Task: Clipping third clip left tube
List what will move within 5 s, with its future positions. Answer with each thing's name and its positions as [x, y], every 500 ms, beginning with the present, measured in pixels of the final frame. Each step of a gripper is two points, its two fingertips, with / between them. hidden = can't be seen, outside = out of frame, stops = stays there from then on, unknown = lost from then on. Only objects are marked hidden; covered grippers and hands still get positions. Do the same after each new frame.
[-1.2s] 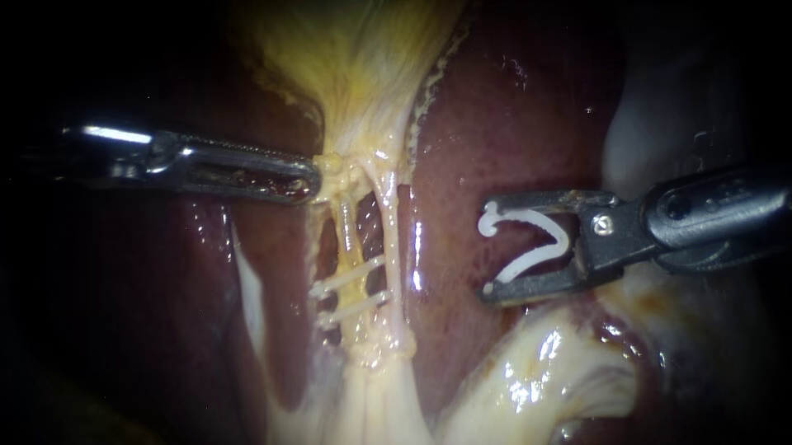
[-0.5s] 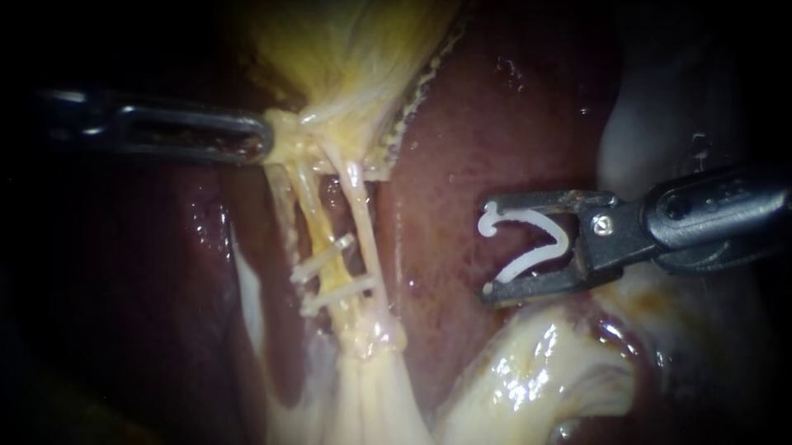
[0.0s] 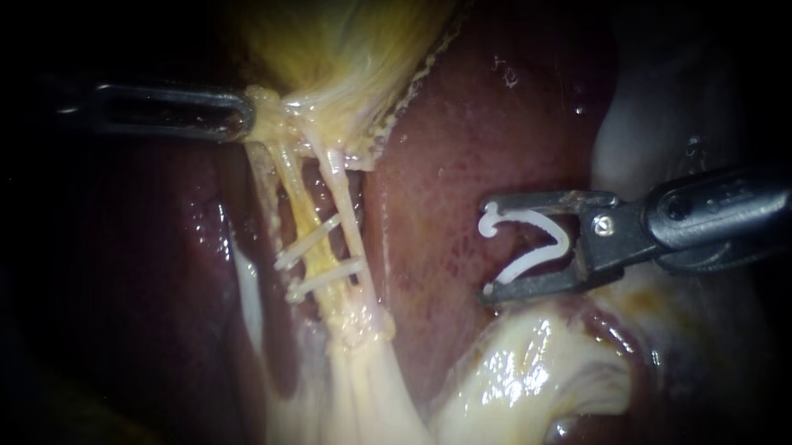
white surgical clip: [525, 242] [480, 232] [426, 229] [379, 222] [365, 219] [362, 213] [338, 214] [308, 220] [289, 208] [280, 184] [278, 180]
left gripper: [257, 105]/[254, 127] [259, 110]/[256, 132] [260, 112]/[256, 134] [261, 116]/[257, 139] [262, 119]/[258, 141] stops
right gripper: [484, 204]/[483, 294] [441, 196]/[431, 284] [387, 197]/[368, 280] [343, 191]/[321, 270] [331, 192]/[310, 266] [330, 185]/[310, 255] [308, 188]/[290, 250] [275, 198]/[259, 253] [253, 190]/[239, 239] [243, 169]/[229, 211] [240, 167]/[228, 204]

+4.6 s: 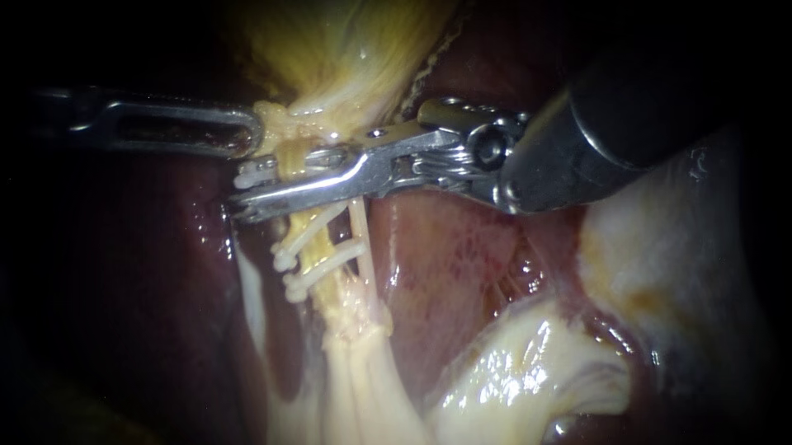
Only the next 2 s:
white surgical clip: [280, 182] [277, 179] [273, 184] [274, 193] [275, 201]
right gripper: [243, 167]/[230, 208] [239, 167]/[228, 203] [224, 182]/[219, 197] [224, 189]/[220, 203] [224, 195]/[222, 210]

